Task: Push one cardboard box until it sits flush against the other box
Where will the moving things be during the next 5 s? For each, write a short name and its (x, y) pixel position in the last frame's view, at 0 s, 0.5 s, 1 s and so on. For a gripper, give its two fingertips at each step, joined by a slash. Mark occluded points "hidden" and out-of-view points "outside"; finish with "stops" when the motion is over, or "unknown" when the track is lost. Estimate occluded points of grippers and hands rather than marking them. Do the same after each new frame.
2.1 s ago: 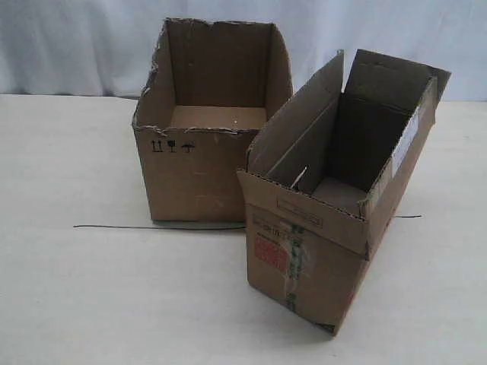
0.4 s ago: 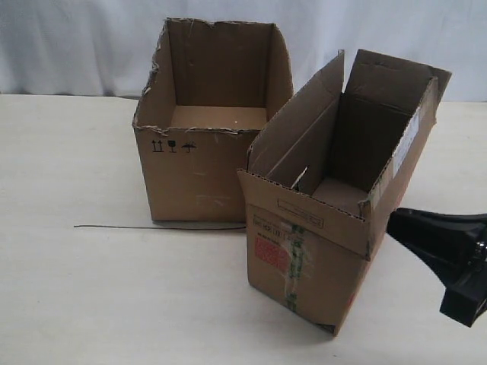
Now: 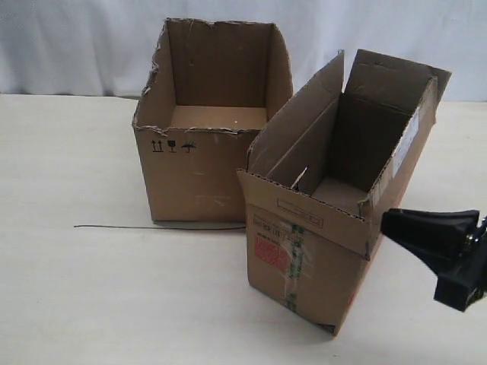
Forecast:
robot's right gripper: (385, 217)/(387, 216) (474, 101)/(477, 102) outside (406, 233)/(409, 234) (415, 247)/(418, 248) (390, 218)/(393, 219) (381, 221)/(383, 221) (391, 198)/(394, 199) (447, 167)/(450, 168) outside (381, 254)/(383, 249)

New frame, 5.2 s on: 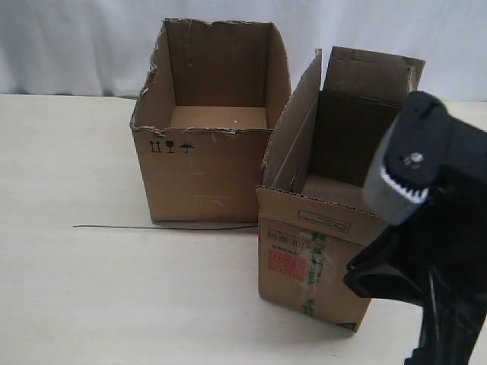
narrow cardboard box with green tape: (338, 189) (339, 188) (342, 182) (343, 171) (345, 162) (348, 155) (350, 148) (352, 142) (353, 140) (357, 136) (358, 135)
robot's right gripper: (353, 285)/(355, 280) (306, 303)/(307, 297) (330, 263)/(331, 258) (337, 235)/(338, 231) (342, 202)/(343, 197) (344, 186)/(344, 182) (355, 171)/(356, 166) (357, 155)/(358, 150) (358, 146)/(359, 142) (371, 140)/(372, 136) (400, 116)/(403, 112)

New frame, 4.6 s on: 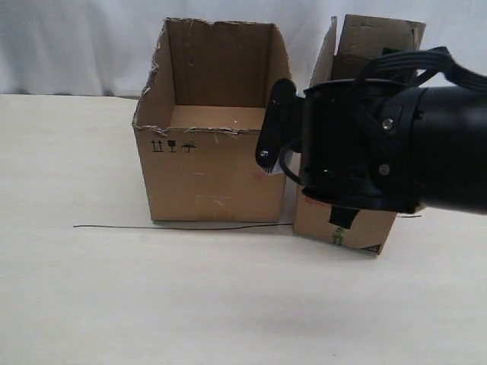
narrow cardboard box with green tape: (358, 135) (358, 135) (358, 135) (358, 135) (358, 135) (358, 135) (358, 135) (355, 133) (350, 130) stops
robot's right gripper: (371, 140)/(372, 136) (414, 96)/(418, 92) outside outside outside (428, 158)/(429, 160) (404, 159)/(404, 160) (401, 162)/(402, 164) (378, 137)/(378, 138) (403, 124)/(403, 125) (430, 138)/(431, 139)

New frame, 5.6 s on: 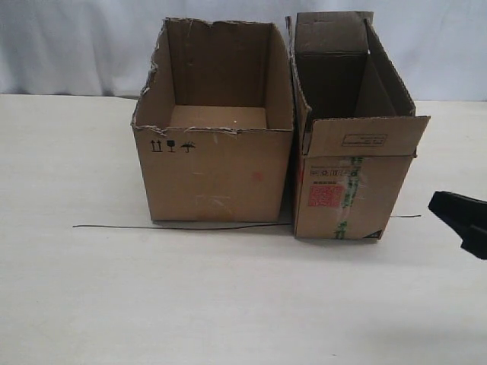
narrow cardboard box with green tape: (350, 129) (350, 129) (348, 125) (347, 124) stops
robot's right gripper: (437, 197)/(440, 197) (358, 196)/(361, 196) (335, 179)/(338, 179) (393, 80)/(396, 80) outside (425, 148)/(428, 149) (411, 142)/(413, 143) (396, 138)/(398, 140) (426, 127)/(427, 129) outside outside

